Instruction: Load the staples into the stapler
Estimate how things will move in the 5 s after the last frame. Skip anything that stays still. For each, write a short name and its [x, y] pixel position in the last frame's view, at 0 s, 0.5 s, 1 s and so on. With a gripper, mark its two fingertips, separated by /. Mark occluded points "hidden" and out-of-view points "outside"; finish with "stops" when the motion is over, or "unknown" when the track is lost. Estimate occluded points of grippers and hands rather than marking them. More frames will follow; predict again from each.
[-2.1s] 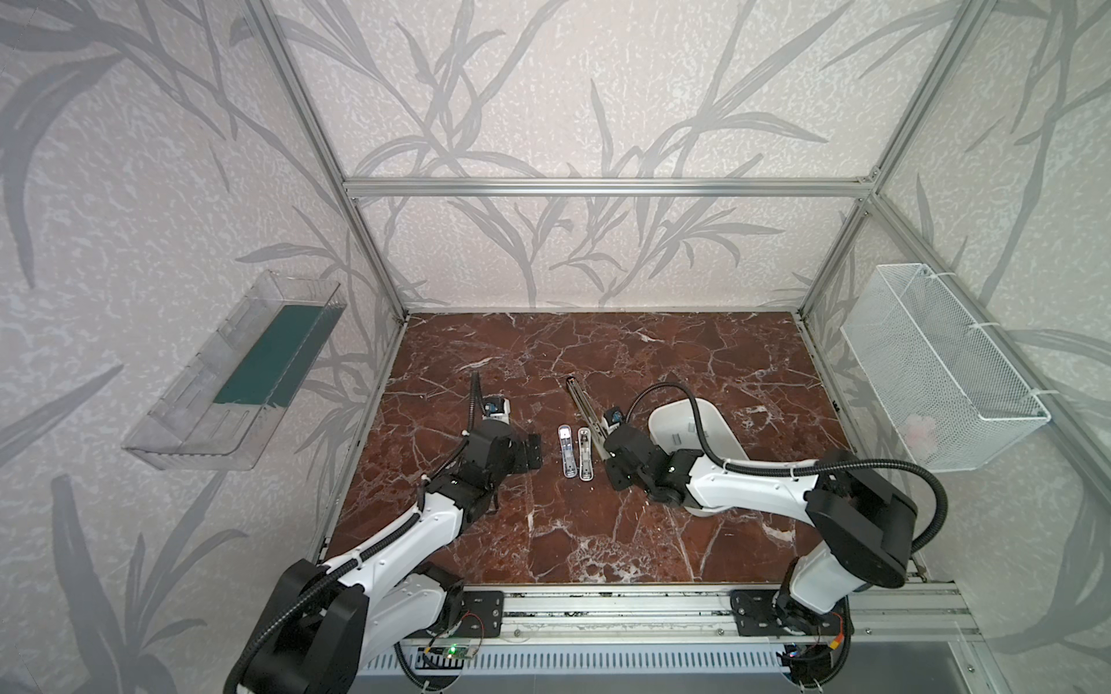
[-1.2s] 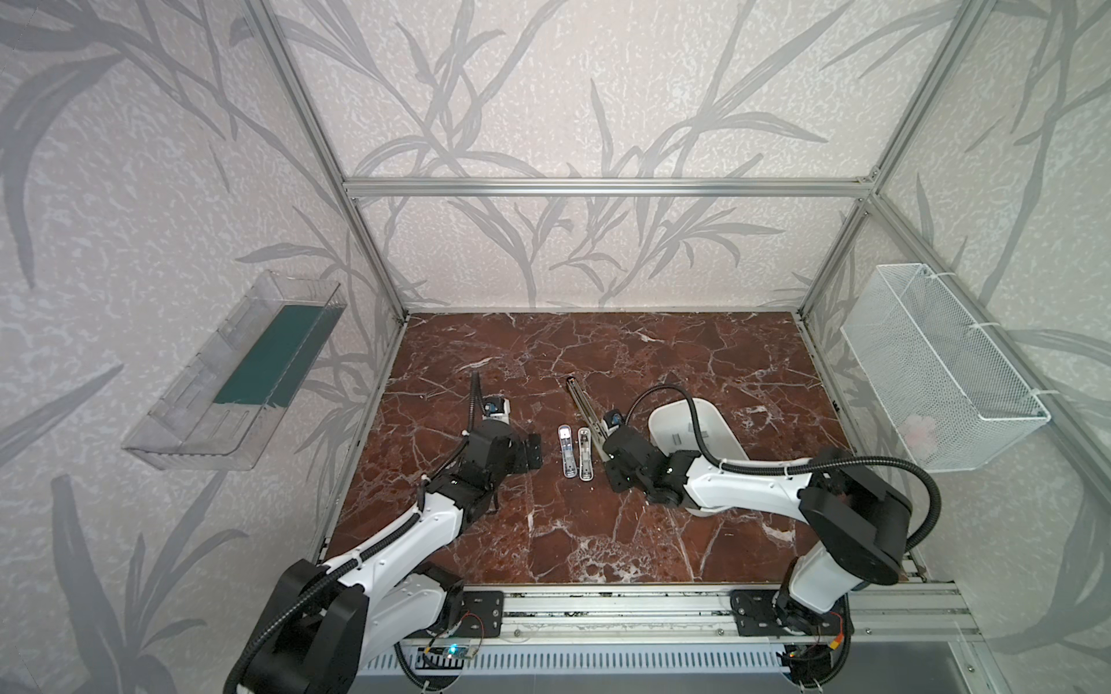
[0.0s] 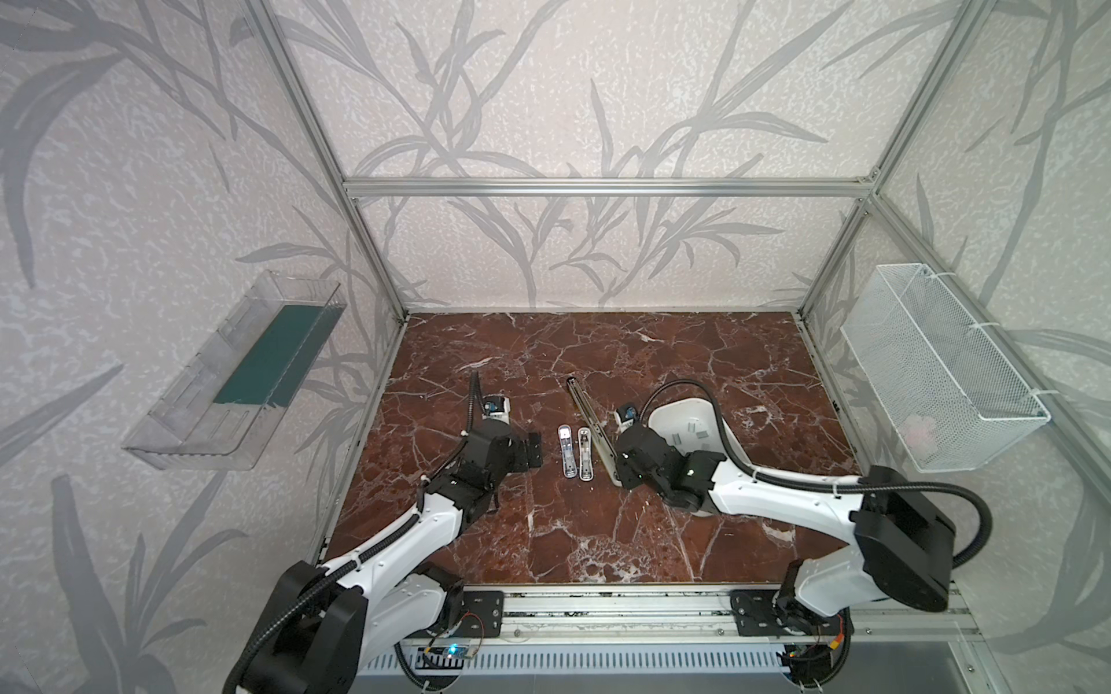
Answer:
robot's right gripper: [618, 453]/[632, 447] [712, 412]/[730, 414] [709, 439]/[721, 440] [704, 442]/[717, 444] [699, 442]/[711, 444] [700, 442]/[710, 444] [701, 443]/[707, 444] [703, 437]/[709, 438] [690, 426]/[696, 426] [624, 432]/[629, 430] [589, 443]/[594, 442]

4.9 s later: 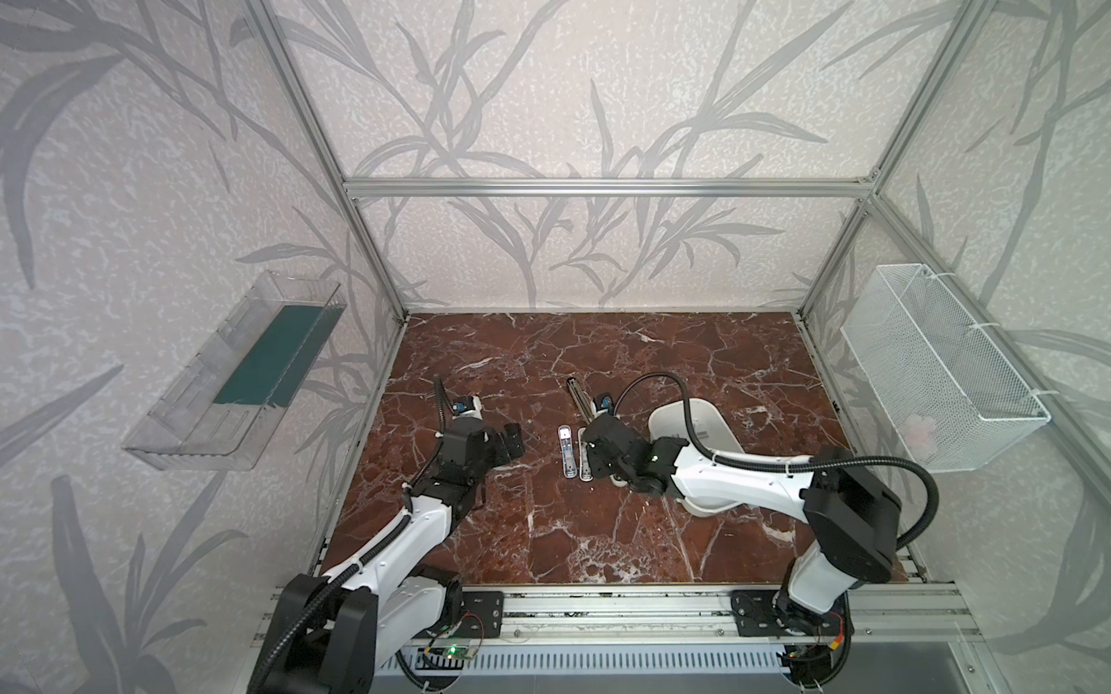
robot's left gripper: [479, 438]/[518, 426] [479, 440]/[518, 428] [479, 440]/[518, 428] [479, 440]/[518, 428] [479, 440]/[518, 428] [502, 438]/[538, 432] stops
robot's right gripper: [595, 444]/[600, 443] [568, 460]/[573, 458] [573, 470]/[578, 469] [577, 472]/[582, 471] [578, 471]/[583, 470] [579, 446]/[584, 444] [580, 444]/[584, 442] [580, 450]/[584, 448] stops

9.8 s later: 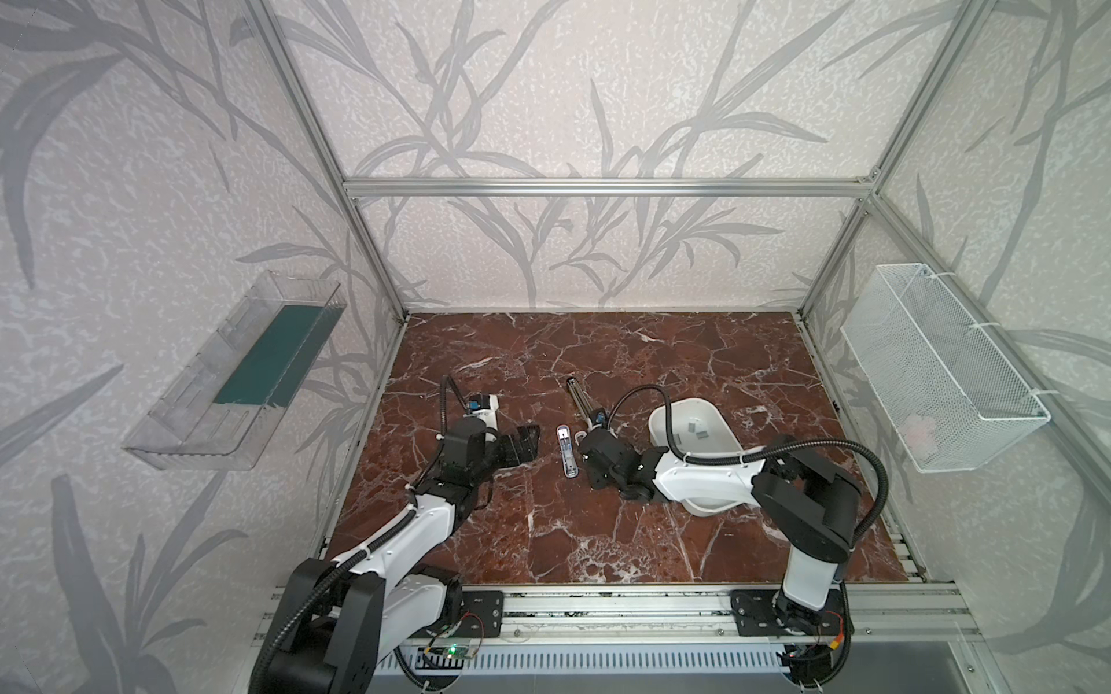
robot's right gripper: [596, 458]/[603, 455] [593, 458]/[600, 455] [591, 462]/[597, 459] [596, 448]/[605, 445] [677, 417]/[690, 416] [691, 430]/[703, 431] [690, 445]/[701, 446] [693, 460]/[704, 461] [687, 458]/[698, 459] [689, 457]/[696, 458] [695, 450]/[701, 450]

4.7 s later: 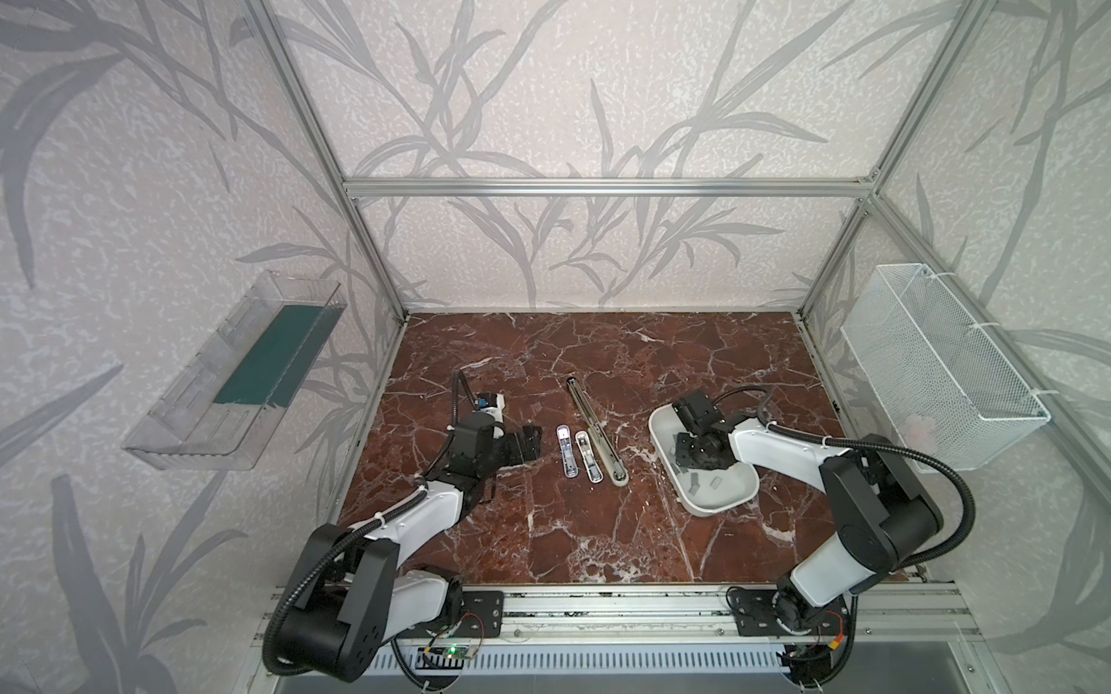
robot's right gripper: [690, 457]/[696, 457] [700, 434]/[706, 435] [667, 435]/[672, 434] [588, 455]/[593, 452] [563, 453]/[569, 451] stops

